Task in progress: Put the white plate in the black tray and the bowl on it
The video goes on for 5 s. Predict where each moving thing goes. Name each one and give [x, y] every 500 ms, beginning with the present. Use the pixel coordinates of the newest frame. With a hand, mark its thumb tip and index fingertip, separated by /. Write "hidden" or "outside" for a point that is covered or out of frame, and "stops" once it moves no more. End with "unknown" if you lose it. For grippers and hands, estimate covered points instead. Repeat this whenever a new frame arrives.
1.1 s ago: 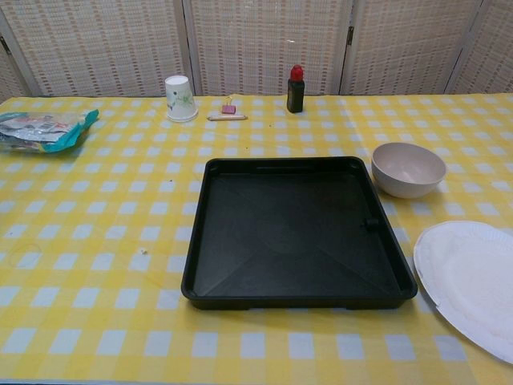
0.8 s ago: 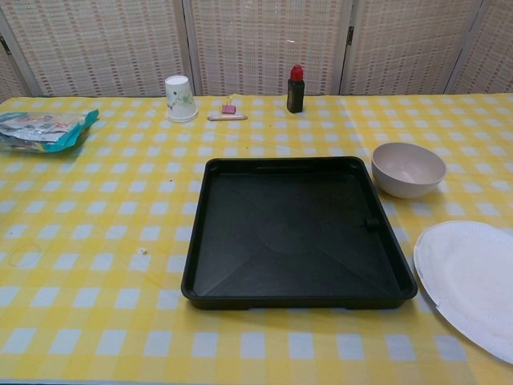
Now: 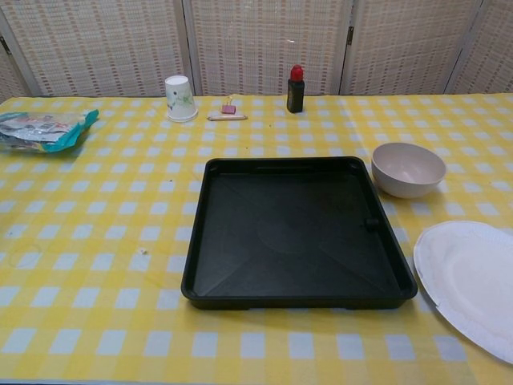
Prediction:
white paper plate: [495, 292] [495, 292] [495, 292] [490, 289] [478, 278] [508, 269] [440, 179] [340, 197] [305, 200] [288, 207] [288, 216]
five-fingered robot hand: outside outside outside outside outside outside outside [402, 153]/[396, 152] [361, 171]/[353, 169] [345, 197]/[320, 176] [378, 200]/[330, 134]

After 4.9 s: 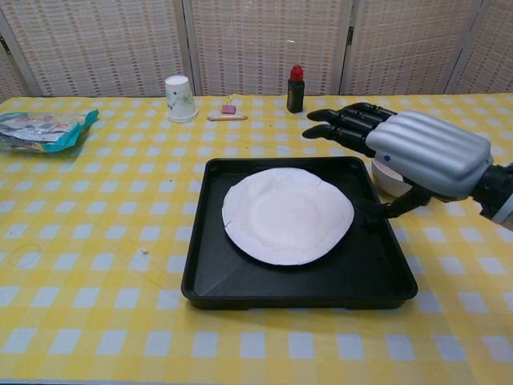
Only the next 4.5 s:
beige bowl: [408, 169] [408, 169] [408, 169] [408, 169] [394, 151] [355, 157] [310, 182] [293, 188] [289, 192] [289, 192]
five-fingered robot hand: [355, 206]/[304, 135] [471, 174]/[434, 132] [455, 192]/[430, 165] [425, 196]/[420, 181] [409, 185]/[417, 175] [373, 192]/[381, 180] [330, 213]/[336, 201] [313, 217]/[316, 205] [321, 220]/[287, 190] [406, 163]/[358, 80]

